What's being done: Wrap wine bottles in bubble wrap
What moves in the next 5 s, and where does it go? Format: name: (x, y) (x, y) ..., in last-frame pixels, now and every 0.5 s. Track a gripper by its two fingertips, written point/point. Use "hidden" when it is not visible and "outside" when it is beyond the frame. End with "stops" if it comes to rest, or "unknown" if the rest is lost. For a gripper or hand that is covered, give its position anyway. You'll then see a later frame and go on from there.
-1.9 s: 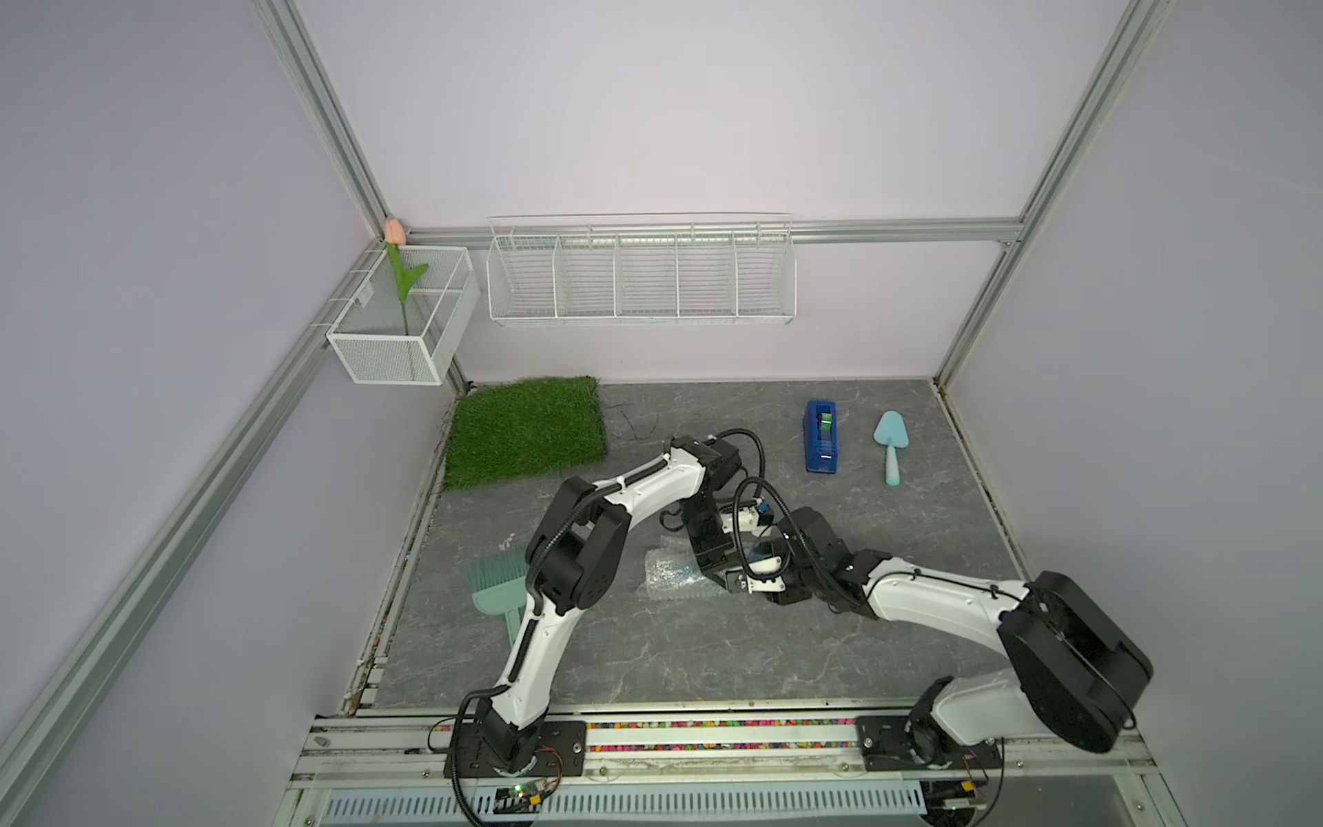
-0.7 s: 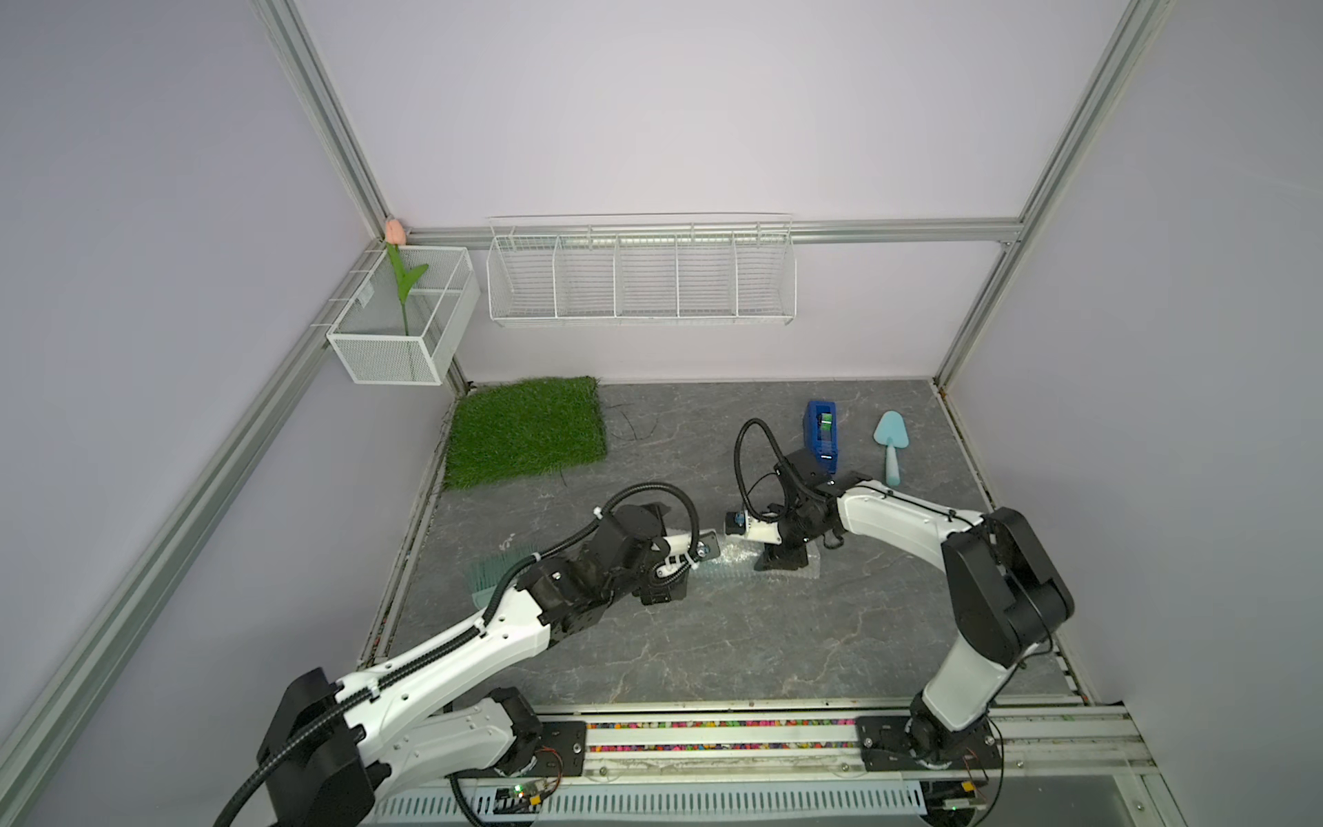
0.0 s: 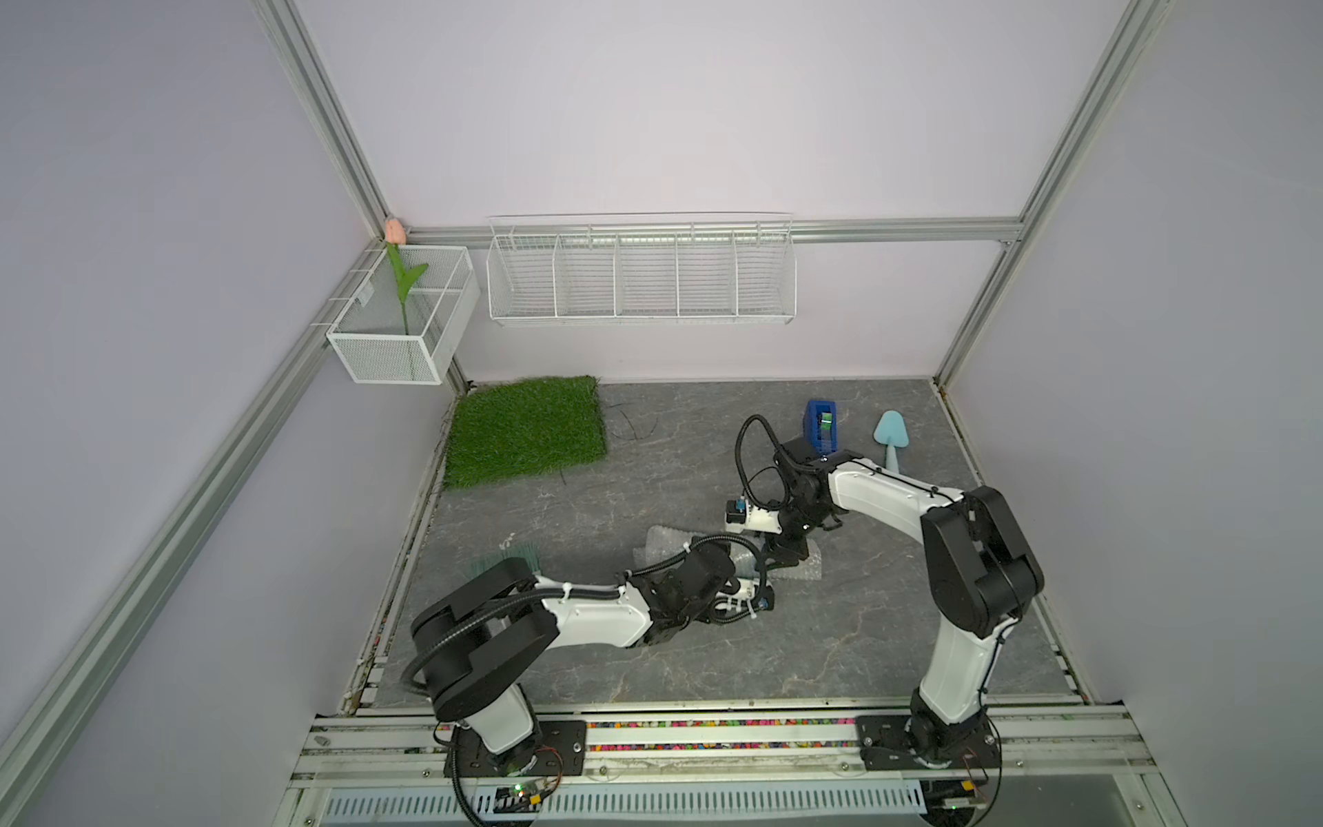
robot's left gripper: (725, 541)/(722, 591) (735, 539)/(734, 575) (734, 547)/(735, 578) (725, 553)/(730, 583) (718, 564)/(725, 589) (718, 566)/(725, 583) (718, 571)/(725, 587) (717, 569)/(724, 586) (709, 542)/(722, 577) (612, 479)/(642, 520) (675, 533)/(685, 591)
robot's right gripper: (760, 572)/(757, 549) (760, 572)/(759, 550) (777, 552)/(787, 512) (834, 490)/(876, 468) (792, 554)/(811, 503) (771, 616)/(762, 561) (752, 595)/(743, 547) (745, 581)/(739, 551) (746, 580)/(740, 550) (756, 584)/(750, 554) (758, 581)/(755, 555)

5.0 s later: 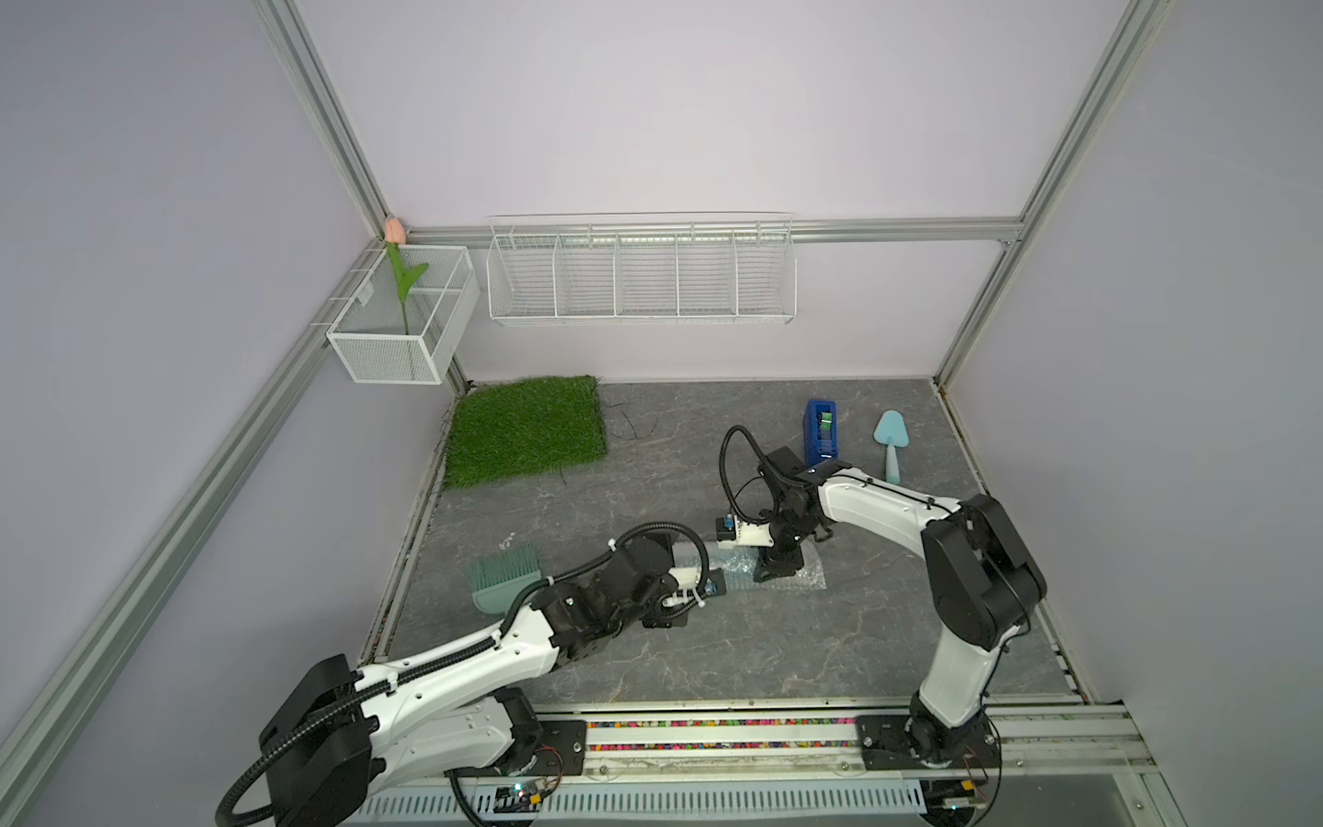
robot's left gripper: (675, 533)/(685, 591) (712, 538)/(714, 588) (714, 538)/(719, 580) (704, 548)/(711, 592) (710, 545)/(718, 588) (715, 548)/(722, 580) (722, 550)/(732, 579) (725, 547)/(739, 573) (716, 544)/(736, 563) stops
robot's right gripper: (758, 581)/(755, 555) (758, 581)/(755, 555) (759, 580)/(756, 555) (758, 580)/(755, 556) (758, 580)/(755, 556) (757, 578)/(755, 555) (767, 561)/(772, 521) (843, 469)/(882, 465) (829, 475)/(856, 488) (818, 457)/(839, 473) (813, 453)/(831, 471)

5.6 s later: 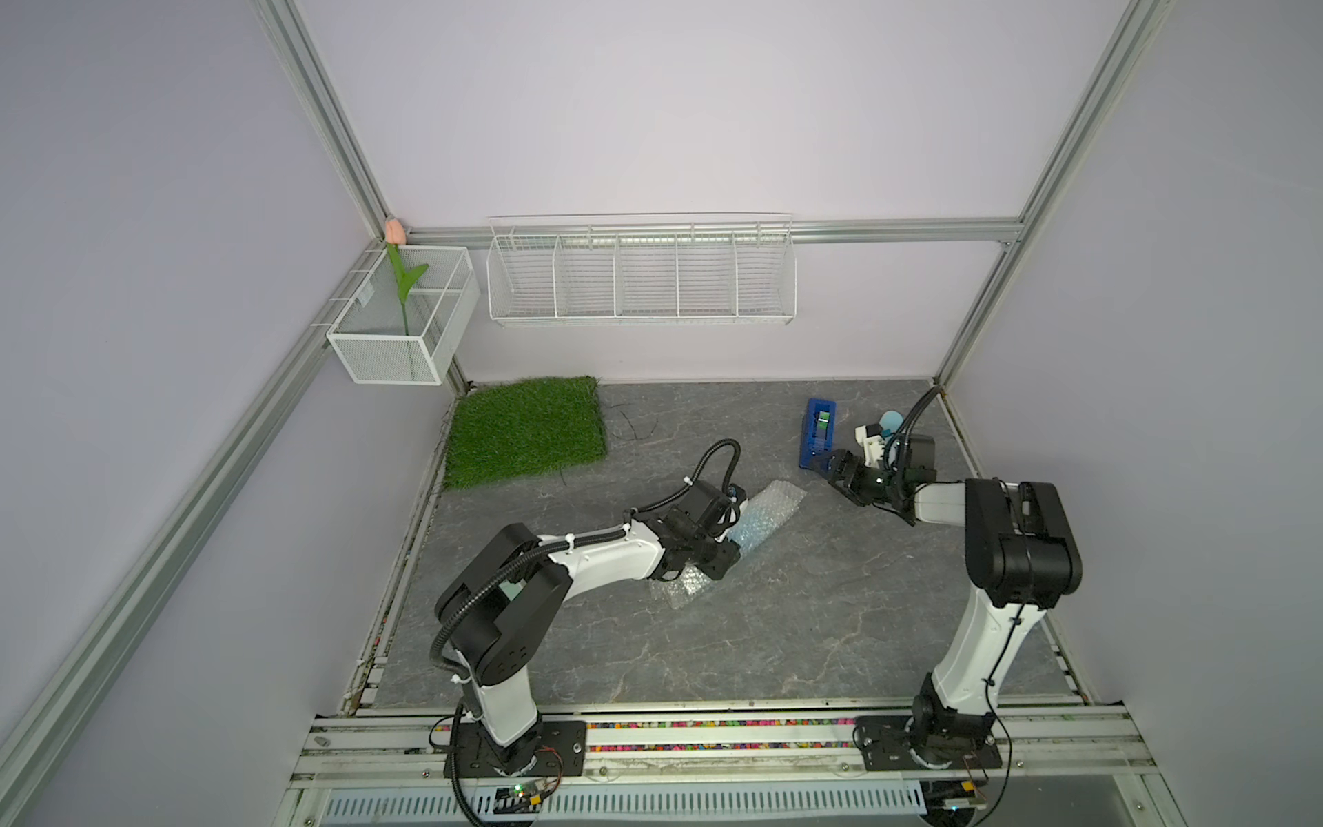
robot's right gripper: (808, 462)/(828, 480) (803, 459)/(820, 476) (803, 453)/(816, 467) (804, 453)/(814, 464) (806, 460)/(812, 466) (807, 464)/(811, 469) (809, 466)/(810, 466) (815, 469)/(815, 470) (816, 471)/(818, 472) (828, 488)/(830, 489) (812, 484)/(814, 483)

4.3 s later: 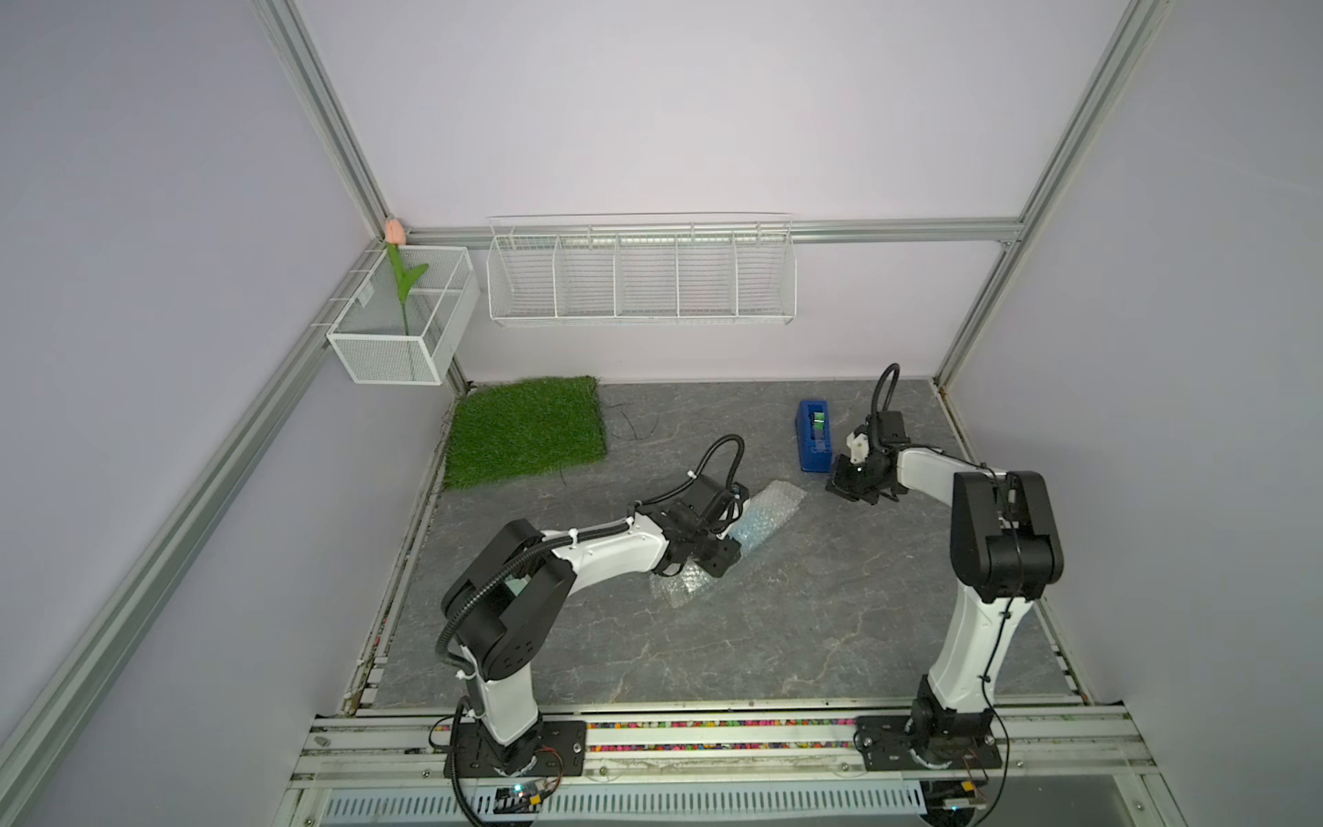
robot's right gripper: (827, 488)/(829, 489) (826, 482)/(827, 483) (779, 537)/(780, 536) (753, 560)/(754, 559) (746, 553)/(747, 553) (753, 558)/(753, 558) (756, 558)/(757, 557) (759, 559)/(760, 559) (759, 559)/(760, 559) (758, 555)/(762, 555) (756, 552)/(771, 554)

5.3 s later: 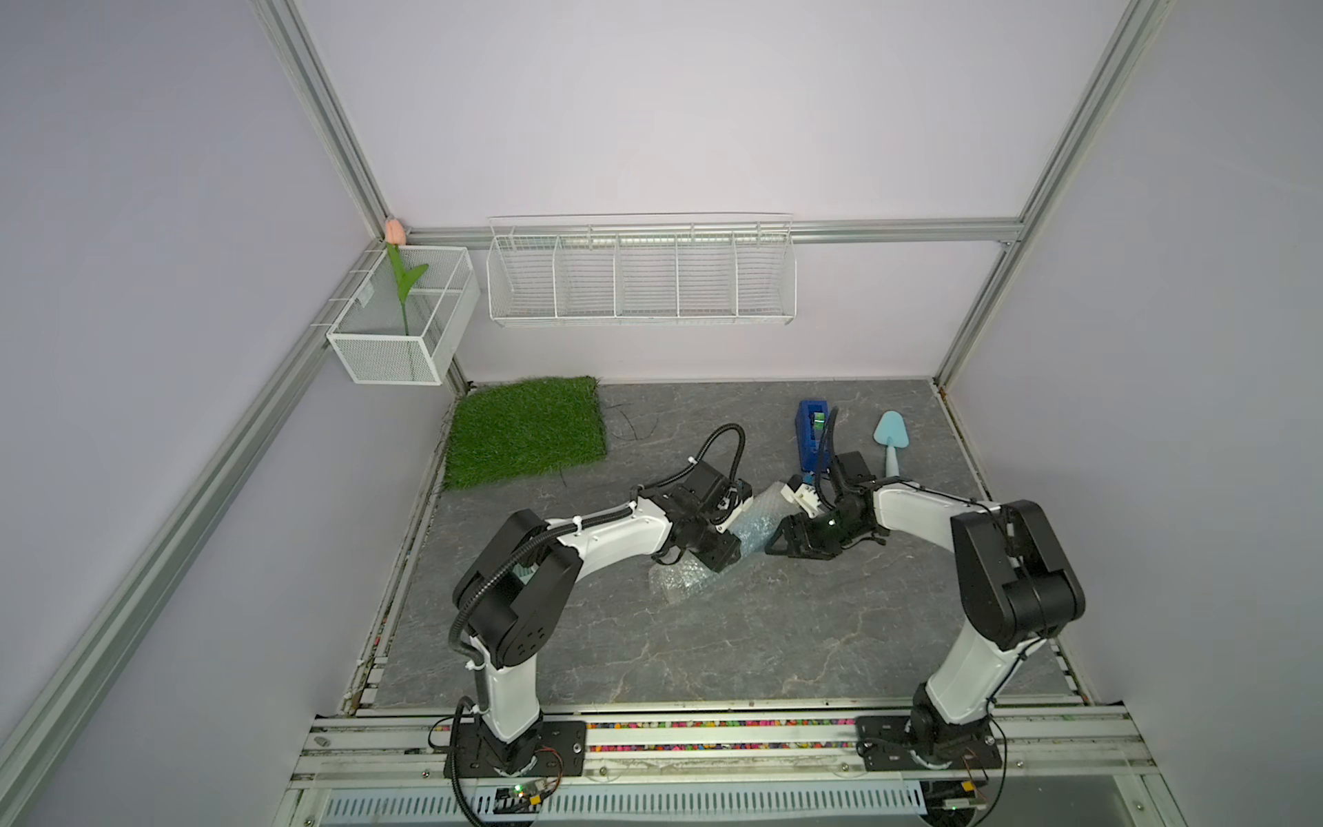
robot's left gripper: (716, 544)/(735, 559) (716, 544)/(735, 559) (716, 544)/(735, 559) (716, 544)/(735, 559) (717, 544)/(735, 559) (717, 543)/(735, 559) (717, 543)/(736, 559) (717, 543)/(735, 559) (716, 542)/(735, 558) (697, 529)/(736, 557) (600, 423)/(661, 433)
robot's right gripper: (767, 551)/(788, 555) (779, 543)/(780, 543) (753, 547)/(754, 548) (754, 548)/(755, 548) (756, 558)/(757, 558) (752, 552)/(754, 552) (759, 553)/(760, 554) (754, 549)/(755, 550) (776, 523)/(798, 521) (861, 493)/(908, 493) (867, 501)/(914, 502)

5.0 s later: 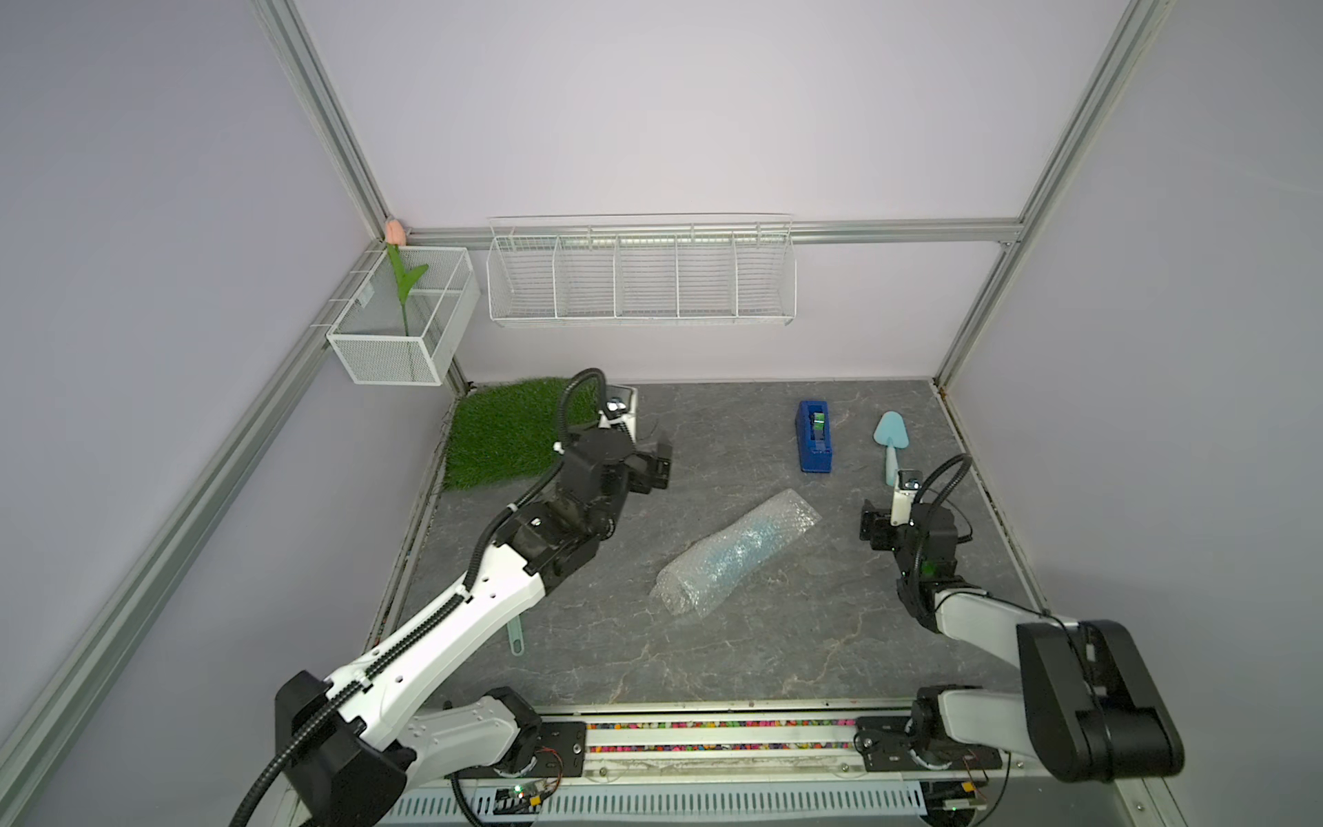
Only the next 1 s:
robot's left gripper: (601, 423)/(663, 433) (502, 489)/(557, 481) (488, 507)/(540, 494)

